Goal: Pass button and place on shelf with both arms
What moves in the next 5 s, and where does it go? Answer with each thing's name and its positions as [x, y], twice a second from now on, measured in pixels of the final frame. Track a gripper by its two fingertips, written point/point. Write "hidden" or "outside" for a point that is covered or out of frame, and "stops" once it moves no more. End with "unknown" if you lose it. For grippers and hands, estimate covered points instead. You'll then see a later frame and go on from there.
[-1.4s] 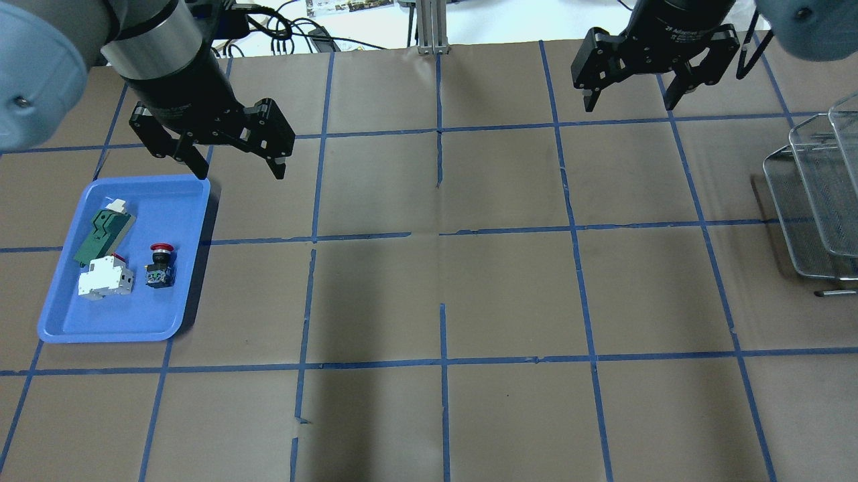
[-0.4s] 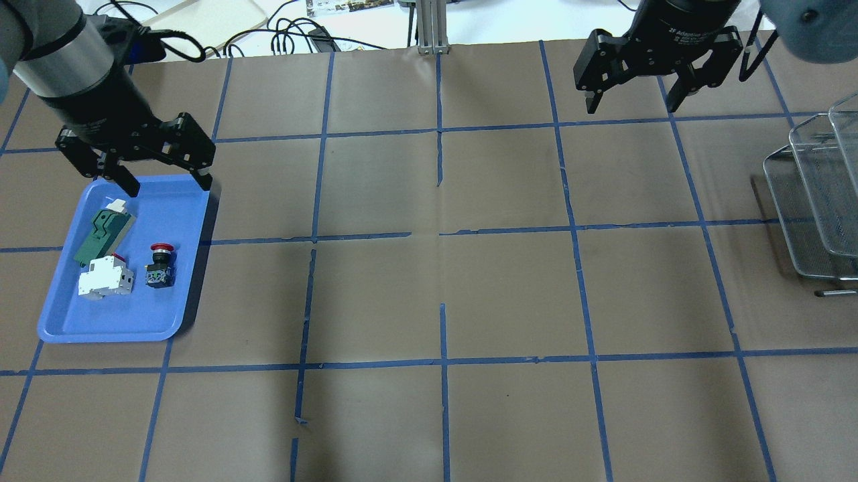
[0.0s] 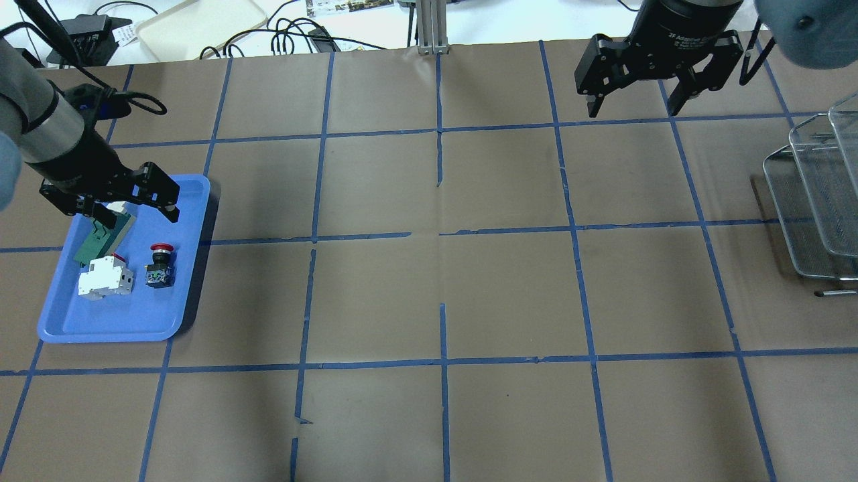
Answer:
red-capped push button: [161, 265] [161, 265] [161, 265] [161, 265] [161, 265] [161, 265] [159, 264] [153, 250] [157, 190] [209, 154] [287, 137]
robot's left gripper: [117, 223]/[175, 216] [115, 246]/[168, 238] [128, 242]/[178, 236] [130, 261]/[178, 257] [131, 282]/[177, 276] [136, 287]/[180, 281] [146, 286]/[174, 282] [145, 274]/[165, 272] [143, 217]/[163, 216] [188, 152]/[207, 157] [266, 145]/[277, 160]

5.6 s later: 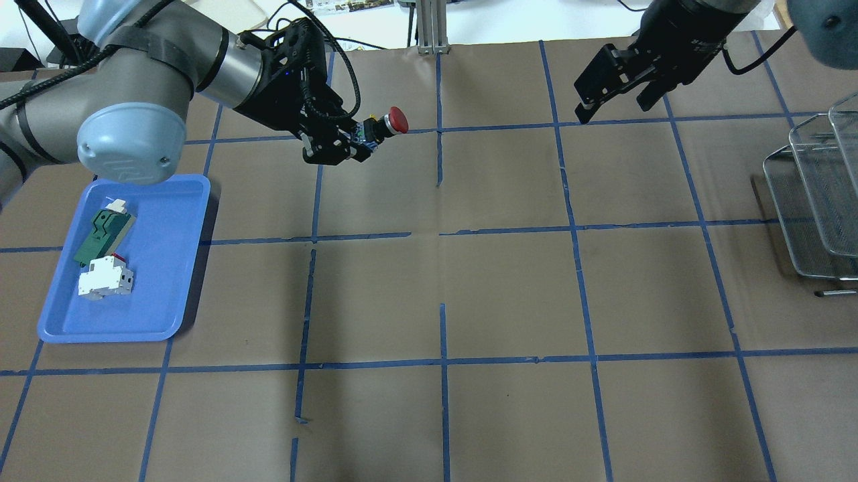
red-capped push button: [379, 130] [417, 152] [424, 156] [425, 156] [425, 155] [423, 155] [423, 153] [427, 150] [481, 129] [618, 106] [755, 99]
robot's left gripper: [363, 136]/[366, 156] [408, 158]/[410, 179] [420, 165]/[421, 186] [419, 162]/[420, 184] [419, 162]/[420, 184] [418, 161]/[419, 183] [417, 159]/[419, 183] [406, 139]/[408, 191] [373, 138]/[380, 187] [322, 125]/[344, 163] [279, 127]/[322, 150]
robot's right gripper: [584, 118]/[641, 107] [521, 120]/[570, 105] [440, 152]/[473, 115] [430, 183]/[451, 137] [430, 187]/[449, 144] [428, 179]/[437, 156] [426, 175]/[434, 157] [428, 172]/[436, 154] [479, 148]/[489, 131] [614, 121]/[624, 105] [798, 116]/[805, 98]

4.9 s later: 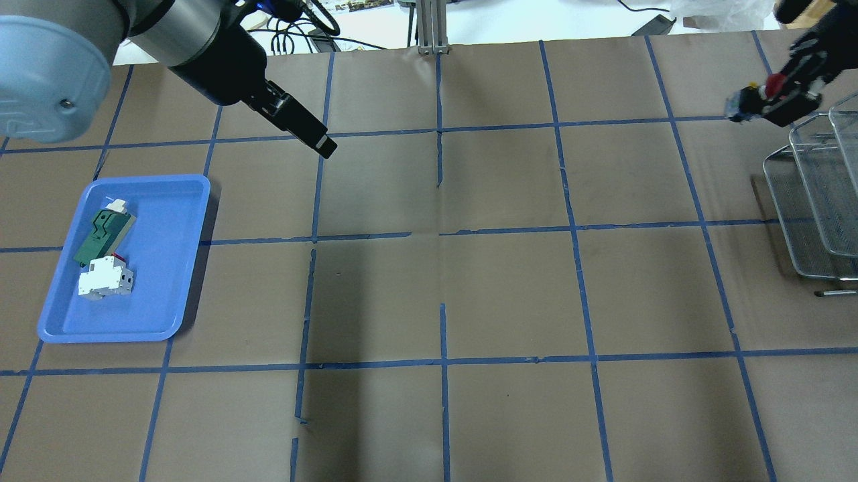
robot's left gripper: [294, 125]/[332, 151] [231, 133]/[287, 145] [194, 138]/[261, 140] [201, 144]/[268, 144] [214, 148]/[279, 145] [213, 148]/[278, 145] [212, 148]/[278, 145] [210, 154]/[276, 151] stops
robot's right gripper: [755, 114]/[763, 96] outside outside outside outside [849, 110]/outside [645, 92]/[701, 63] [586, 87]/[657, 79] [595, 89]/[667, 83] [596, 98]/[668, 93] [608, 103]/[682, 95]

